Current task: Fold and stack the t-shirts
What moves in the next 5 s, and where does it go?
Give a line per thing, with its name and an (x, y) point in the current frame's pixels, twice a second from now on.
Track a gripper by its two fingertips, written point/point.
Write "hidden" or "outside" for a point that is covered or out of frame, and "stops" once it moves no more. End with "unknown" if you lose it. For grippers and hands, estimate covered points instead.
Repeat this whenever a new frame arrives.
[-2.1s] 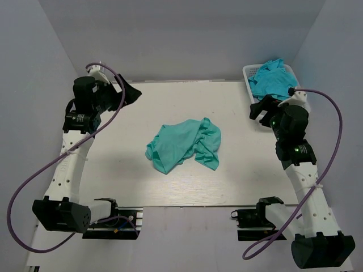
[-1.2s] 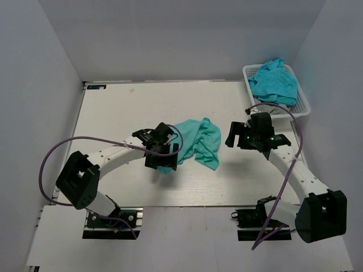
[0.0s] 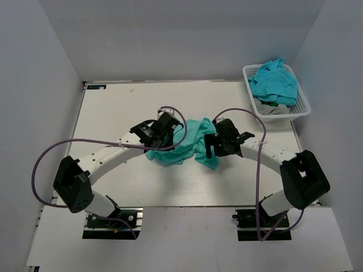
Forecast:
teal t-shirt: (185, 142) (185, 140) (198, 118) (197, 115) (195, 127) (193, 141) (192, 136) (191, 138) (184, 146) (182, 149) (182, 150)
robot's left gripper: (169, 147)/(169, 147) (165, 120)/(165, 120) (128, 82)/(128, 82) (71, 83)/(71, 83) (105, 73)/(105, 73) (118, 110)/(127, 106) (133, 106)/(149, 98) (154, 119)/(169, 115) (146, 167)/(163, 161) (148, 150)/(167, 144) (141, 160)/(159, 155)
robot's right gripper: (207, 155)/(223, 152) (219, 147)/(219, 147) (264, 103)/(264, 103) (306, 89)/(306, 89) (274, 77)/(274, 77) (236, 96)/(244, 96) (223, 105)/(240, 105) (219, 161)/(235, 163) (215, 132)/(230, 134) (213, 115)/(229, 115) (213, 152)/(229, 153)

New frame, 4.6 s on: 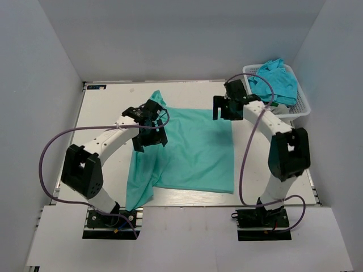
teal t-shirt: (182, 150) (182, 150) (184, 125) (186, 115) (186, 114) (186, 114) (189, 110) (195, 102) (189, 102) (175, 127) (180, 146)
robot's left gripper: (144, 151)/(163, 146) (142, 161)/(159, 157) (148, 139)/(165, 134) (137, 133)/(154, 128) (129, 172)/(146, 167) (141, 158)/(141, 158) (146, 147)/(146, 147) (141, 99)/(141, 99) (103, 61)/(103, 61) (28, 77)/(28, 77) (96, 54)/(96, 54)
robot's right gripper: (214, 119)/(230, 119) (212, 154)/(228, 155) (212, 128)/(228, 131) (218, 115)/(235, 117) (227, 143)/(244, 147) (224, 146)/(240, 149) (229, 143)/(229, 143) (255, 86)/(255, 86) (290, 65)/(290, 65) (315, 84)/(315, 84) (265, 85)/(265, 85)

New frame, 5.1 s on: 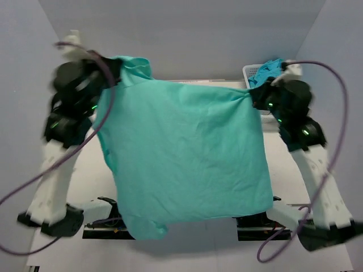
teal t-shirt: (183, 148) (182, 165) (181, 167) (181, 164) (181, 142) (181, 135) (181, 130) stops
robot's left gripper: (120, 59)/(120, 59) (142, 104)/(151, 101) (133, 115)/(150, 110) (137, 136)/(153, 131) (141, 107)/(155, 102) (132, 101)/(148, 94) (125, 184)/(142, 174) (133, 193)/(143, 187) (141, 190)/(141, 190) (141, 185)/(141, 185) (145, 170)/(145, 170)
robot's right gripper: (252, 90)/(252, 90) (227, 115)/(242, 118) (230, 110)/(247, 113) (224, 135)/(240, 138) (218, 108)/(233, 110) (223, 96)/(240, 98) (233, 140)/(249, 146) (236, 145)/(252, 152) (234, 152)/(249, 159) (236, 161)/(247, 167) (240, 162)/(240, 162)

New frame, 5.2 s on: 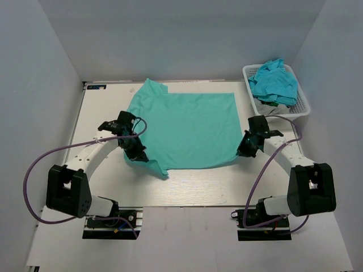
teal t-shirt: (181, 129) (181, 123) (183, 117) (183, 114) (182, 115) (176, 133) (172, 148) stops
robot's left gripper: (148, 160)/(148, 160) (147, 131)/(147, 131) (149, 111)/(149, 111) (138, 107)/(152, 98) (143, 131)/(157, 123) (137, 153)/(151, 144) (128, 149)/(144, 139) (122, 110)/(138, 103) (126, 112)/(139, 107) (135, 109)/(135, 109) (136, 106)/(136, 106)
robot's right gripper: (238, 154)/(238, 154) (234, 130)/(234, 130) (238, 122)/(238, 122) (233, 111)/(244, 116) (222, 118)/(237, 125) (224, 140)/(238, 146) (220, 154)/(235, 159) (218, 120)/(234, 124) (220, 106)/(235, 110) (218, 114)/(230, 117) (223, 111)/(223, 111)

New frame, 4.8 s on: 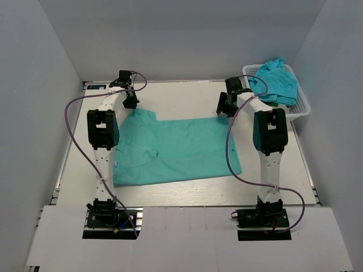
teal t-shirt: (173, 149) (172, 147) (172, 147) (172, 146) (176, 139) (178, 140) (180, 144) (180, 146) stops
robot's left gripper: (135, 108)/(135, 108) (137, 105)/(137, 105) (137, 106)/(137, 106) (137, 106)/(137, 106) (138, 94)/(138, 94) (135, 112)/(135, 112) (134, 140)/(134, 140) (124, 168)/(138, 157) (133, 147)/(147, 136) (159, 152)/(173, 144) (163, 156)/(177, 150)
robot's right gripper: (219, 114)/(228, 116) (222, 110)/(226, 111) (223, 115)/(233, 117) (225, 117)/(225, 117) (225, 100)/(225, 100) (229, 108)/(229, 108) (233, 120)/(233, 120) (233, 131)/(249, 135) (220, 126)/(236, 130) (213, 134)/(228, 138) (215, 136)/(230, 141)

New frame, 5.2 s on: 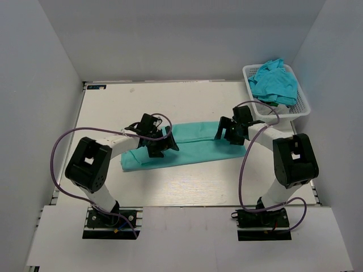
teal t-shirt: (183, 146) (183, 146) (183, 146) (185, 137) stops
robot's left gripper: (164, 156)/(178, 150) (153, 139)/(170, 133) (136, 158)/(151, 149) (151, 106)/(164, 98) (177, 92)/(188, 84) (167, 85)/(179, 77) (154, 134)/(169, 128) (152, 182)/(168, 177) (157, 187)/(173, 182) (163, 186)/(165, 185) (164, 179)/(164, 179)
robot's right gripper: (216, 138)/(231, 142) (218, 122)/(233, 125) (215, 134)/(230, 137) (196, 170)/(209, 166) (176, 186)/(183, 174) (173, 175)/(184, 164) (197, 168)/(214, 165) (195, 181)/(211, 177) (194, 186)/(210, 182) (195, 184)/(205, 181) (200, 182)/(200, 182)

